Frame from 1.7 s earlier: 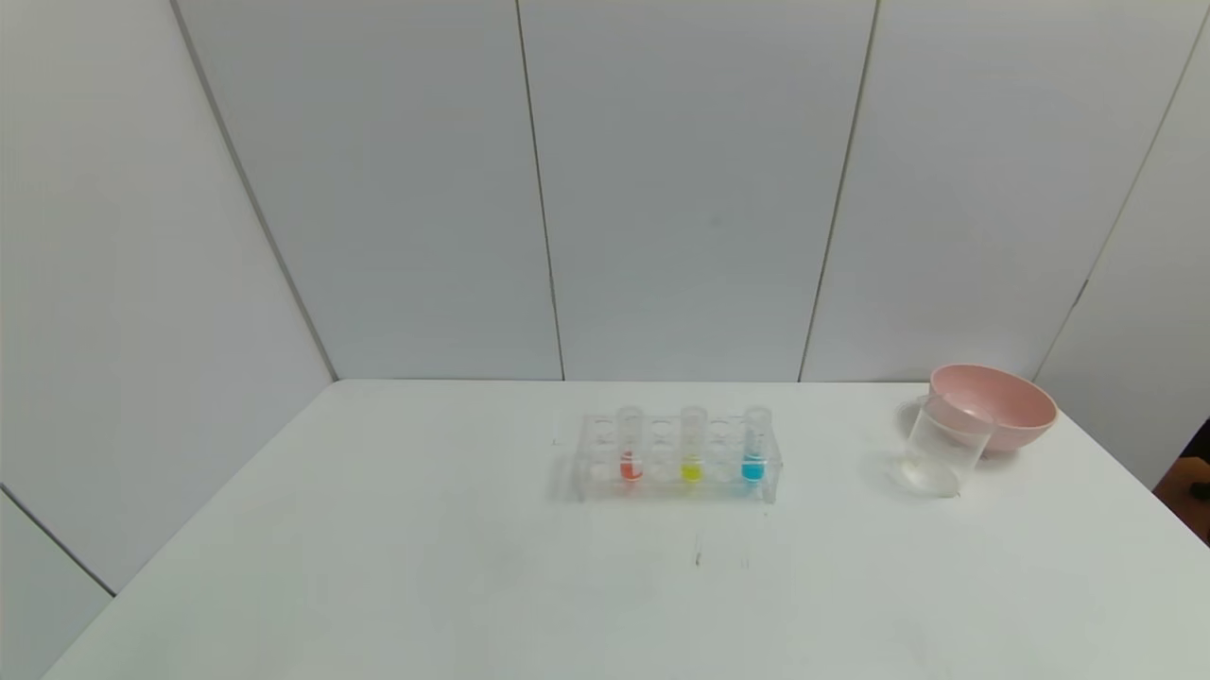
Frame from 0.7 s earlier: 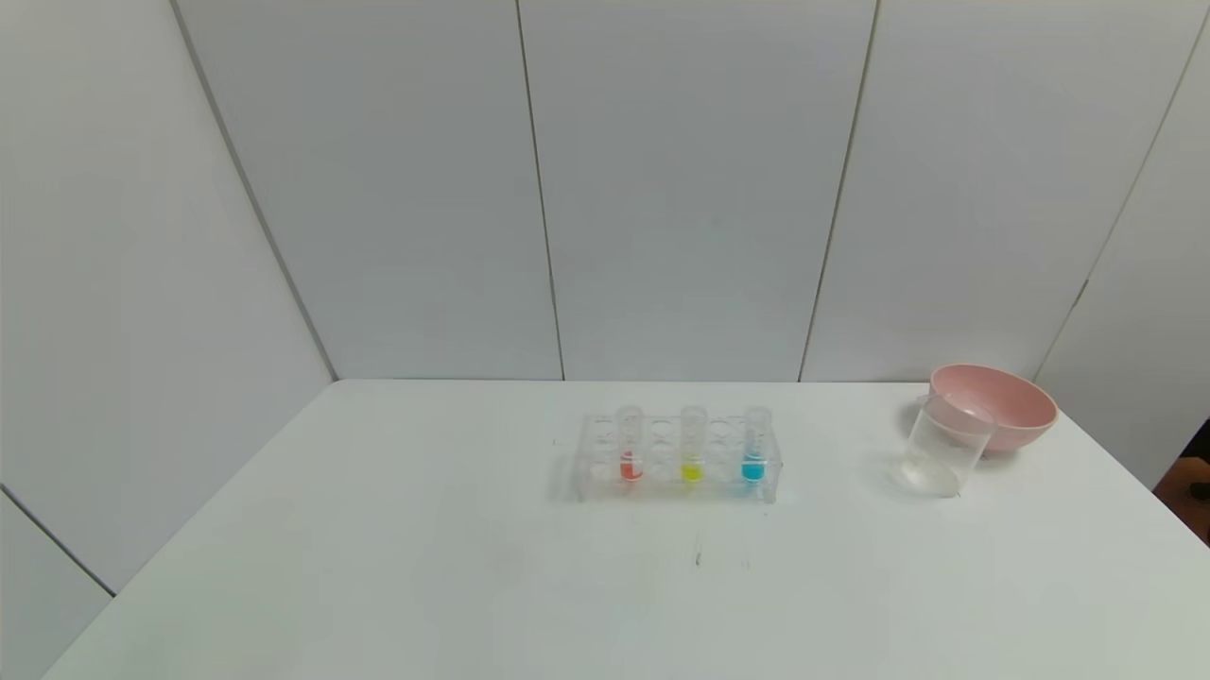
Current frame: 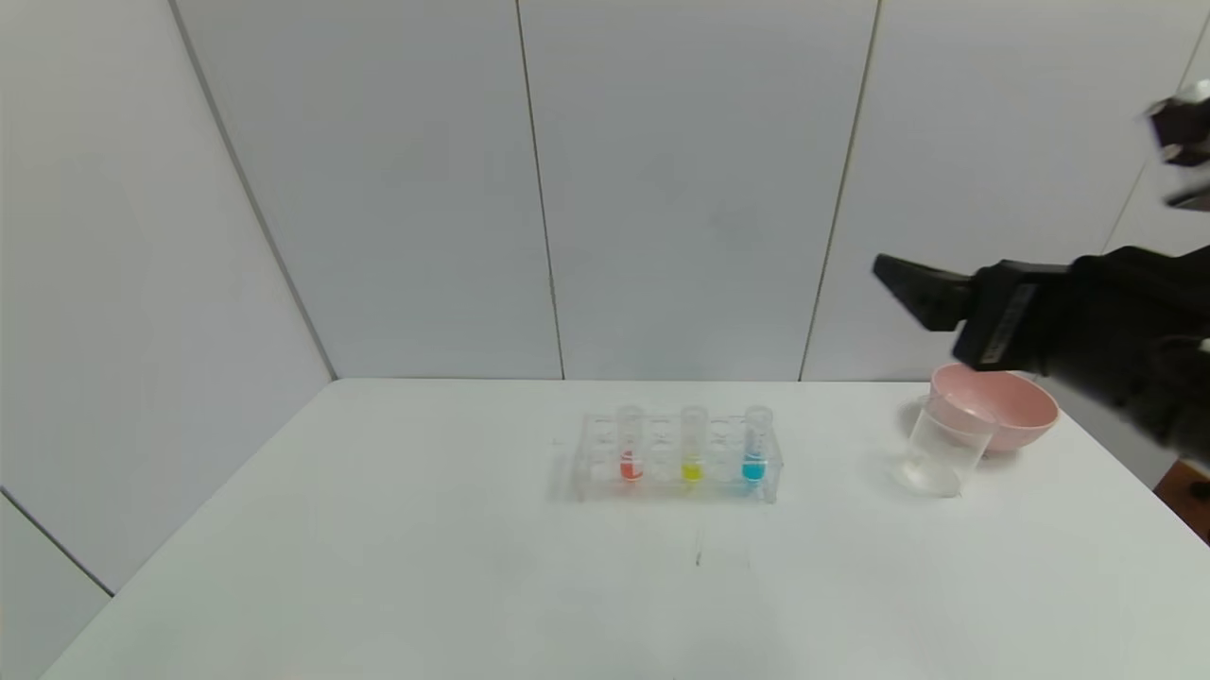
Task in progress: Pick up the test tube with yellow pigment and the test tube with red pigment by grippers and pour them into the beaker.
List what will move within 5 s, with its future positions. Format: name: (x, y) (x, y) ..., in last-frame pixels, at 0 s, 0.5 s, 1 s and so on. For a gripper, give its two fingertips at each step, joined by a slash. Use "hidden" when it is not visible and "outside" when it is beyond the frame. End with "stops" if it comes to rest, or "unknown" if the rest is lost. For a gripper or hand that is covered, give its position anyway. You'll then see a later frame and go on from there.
test tube with red pigment: (630, 448) (630, 448) hidden hidden hidden hidden hidden hidden hidden (726, 302) (879, 287)
robot's right gripper: (873, 270)/(989, 275) (668, 335)/(778, 339) (603, 386)/(700, 385) (594, 405)/(679, 405) (598, 418)/(677, 417) (615, 424)/(658, 423) (626, 424)/(647, 424) (627, 411)/(649, 411) (636, 358)/(659, 359) (697, 275)/(722, 279) (890, 242)/(915, 245)

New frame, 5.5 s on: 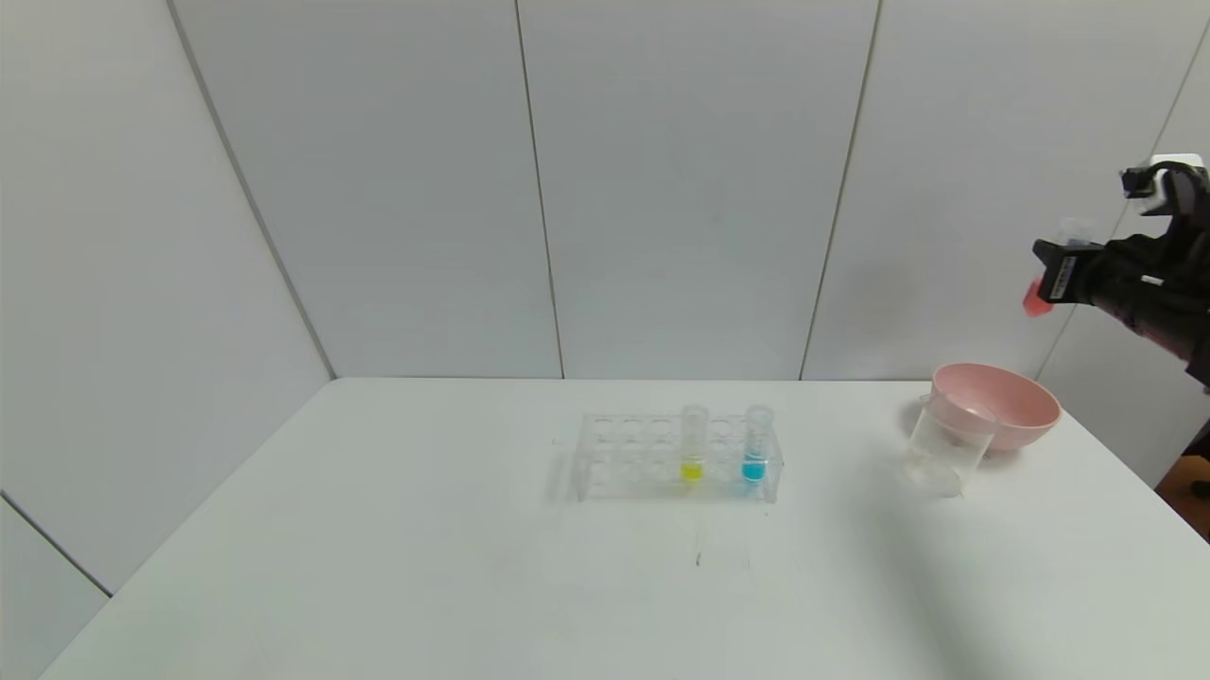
test tube with red pigment: (1057, 268) (1095, 296) (1058, 341) (1049, 342) (1046, 341) (1045, 343) (1044, 352) (1042, 356) (1038, 351) (1039, 346) (1042, 340)
robot's right gripper: (1042, 251)/(1067, 250) (1071, 281)/(1093, 272) (1031, 339)/(1048, 324) (1022, 348)/(1036, 329) (1019, 346)/(1031, 326) (1021, 339)/(1032, 318) (1019, 353)/(1030, 333) (1021, 358)/(1029, 339) (1015, 357)/(1022, 337) (1016, 354)/(1023, 334) (1014, 346)/(1021, 327)

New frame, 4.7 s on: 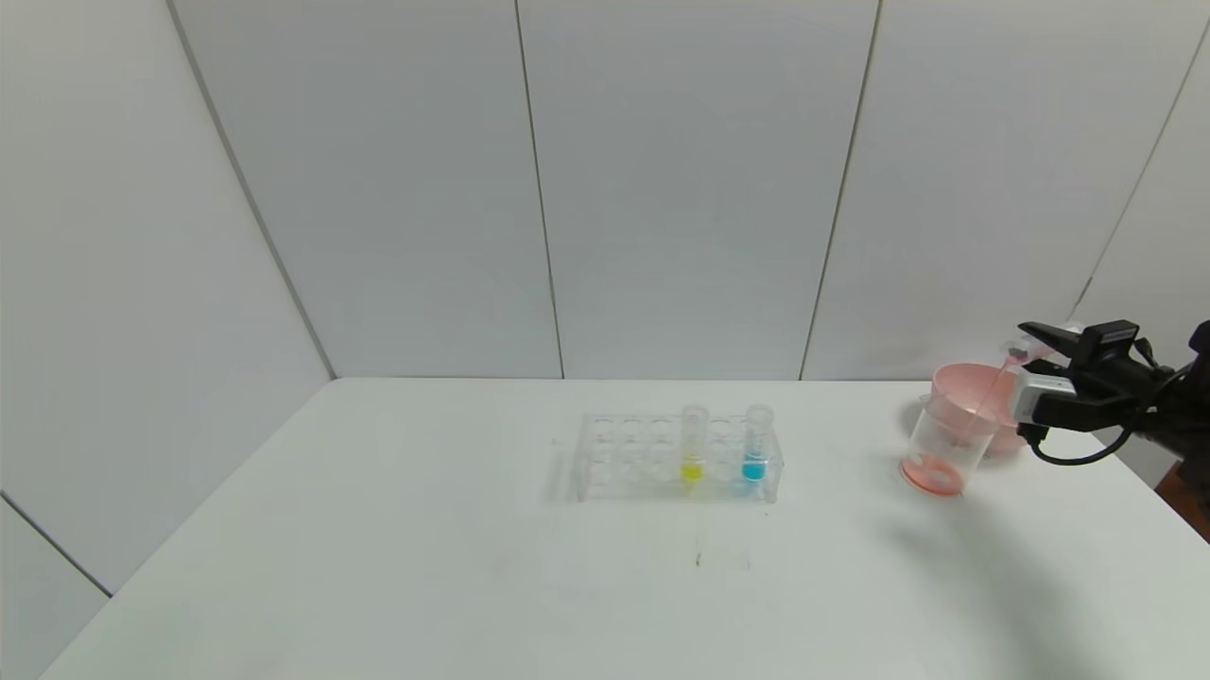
test tube with red pigment: (1040, 344) (1043, 337) (1042, 331) (1039, 328) (1036, 336) (1006, 373) (1000, 396) (1000, 404) (1000, 404) (1000, 404) hidden
robot's right gripper: (1016, 350)/(1022, 331) (1012, 344)/(1018, 324) (1010, 334)/(1017, 315) (1017, 315)/(1032, 296) (1009, 325)/(1032, 319) (991, 353)/(1013, 352) (979, 351)/(1031, 349) (987, 300)/(1059, 304) (934, 296)/(1017, 313) (832, 396)/(931, 396) (747, 512)/(847, 489)

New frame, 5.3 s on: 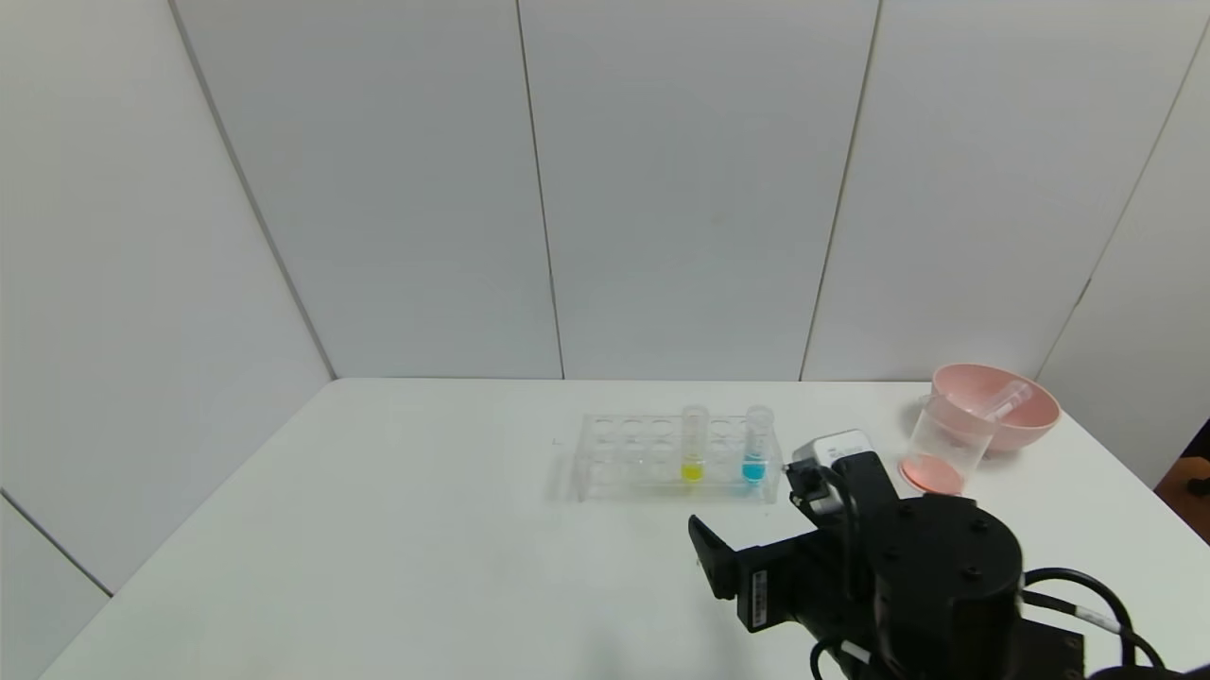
test tube with yellow pigment: (692, 448) (692, 448) (692, 448) hidden hidden hidden (705, 393) (786, 333) (942, 290) (1076, 287) (1068, 316)
robot's right gripper: (700, 520)/(796, 497) (651, 483)/(737, 469) (648, 450)/(726, 442) (656, 445)/(711, 438) (677, 440)/(697, 437) (679, 425)/(700, 423) (688, 388)/(710, 385) (762, 312)/(786, 312) (943, 278)/(966, 277) (1064, 281)/(1089, 273) (1072, 308)/(1096, 295)

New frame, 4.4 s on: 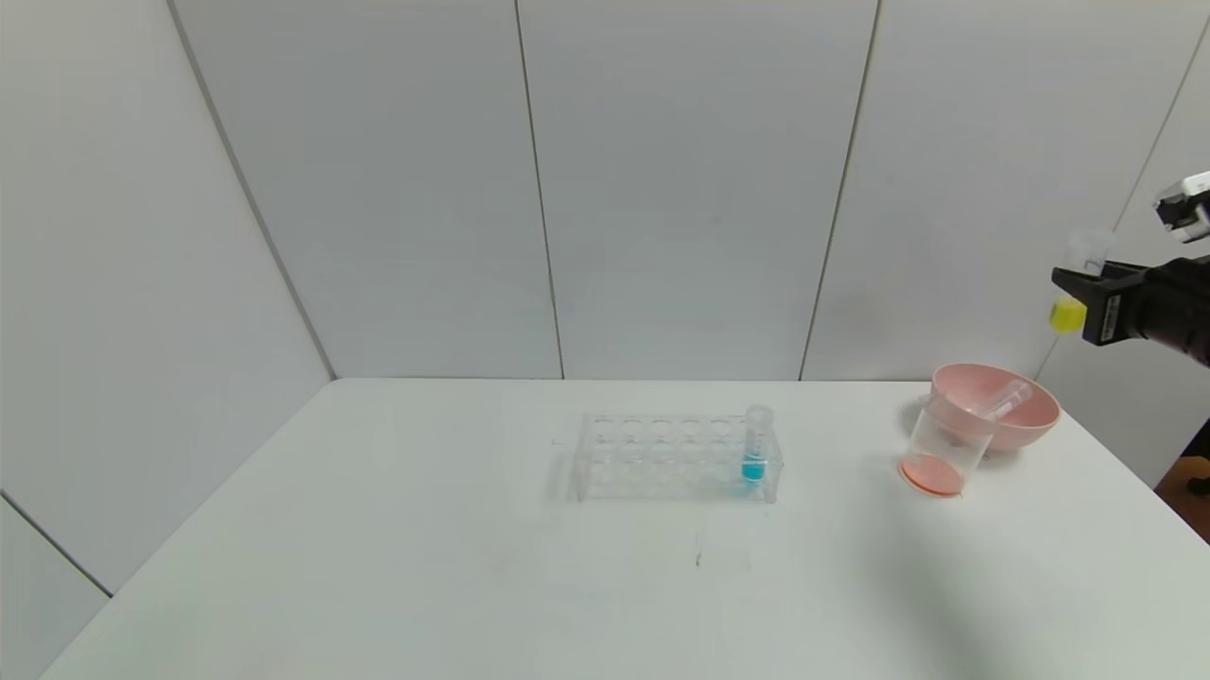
test tube with yellow pigment: (1078, 281) (1070, 311) (1062, 340) (1054, 361) (1044, 365) (1034, 370) (1033, 365) (1045, 350) (1043, 330) (1032, 308) (1045, 306)
robot's right gripper: (1054, 278)/(1079, 272) (1078, 298)/(1103, 286) (1047, 353)/(1067, 336) (1035, 377)/(1049, 358) (1029, 385)/(1039, 365) (1025, 379)/(1032, 359) (1026, 370)/(1031, 350) (1033, 355)/(1038, 335) (1038, 348)/(1042, 328) (1020, 321)/(1033, 302) (1029, 300)/(1053, 294)

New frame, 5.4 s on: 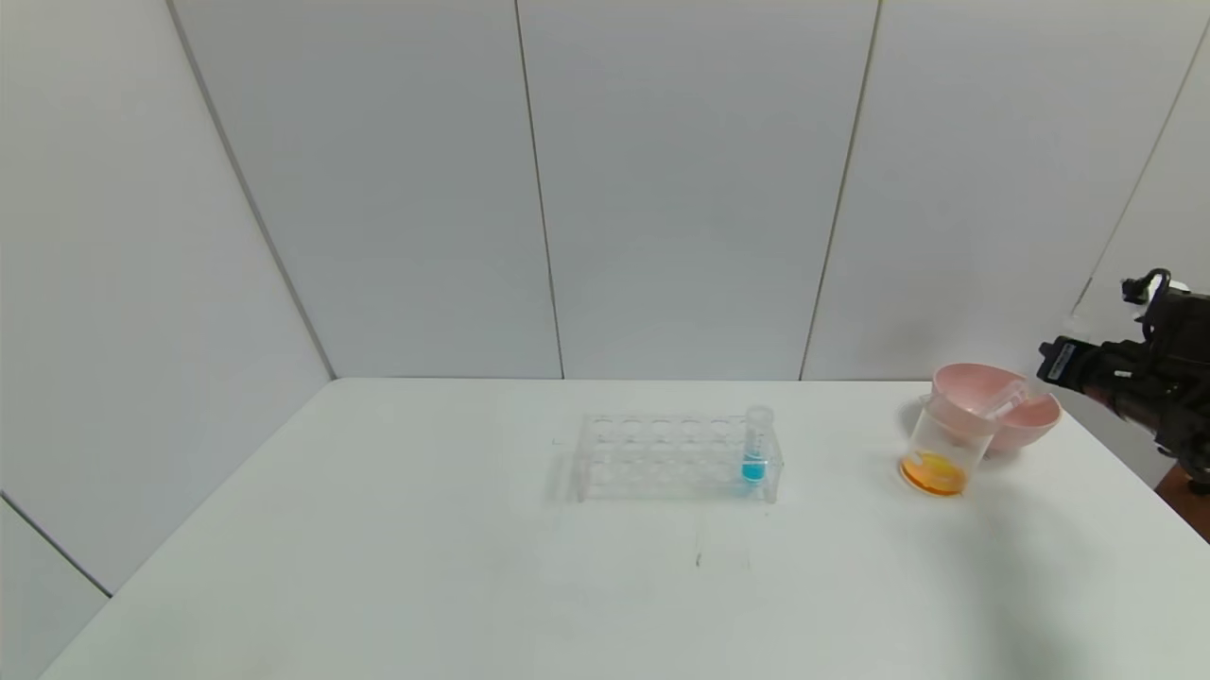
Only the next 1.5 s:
test tube with yellow pigment: (1055, 353) (1028, 380) (1022, 392) (1016, 404)
robot's right gripper: (1043, 350)/(1064, 356) (1016, 364)/(1044, 372) (998, 349)/(1056, 366) (1100, 240)/(1190, 265)

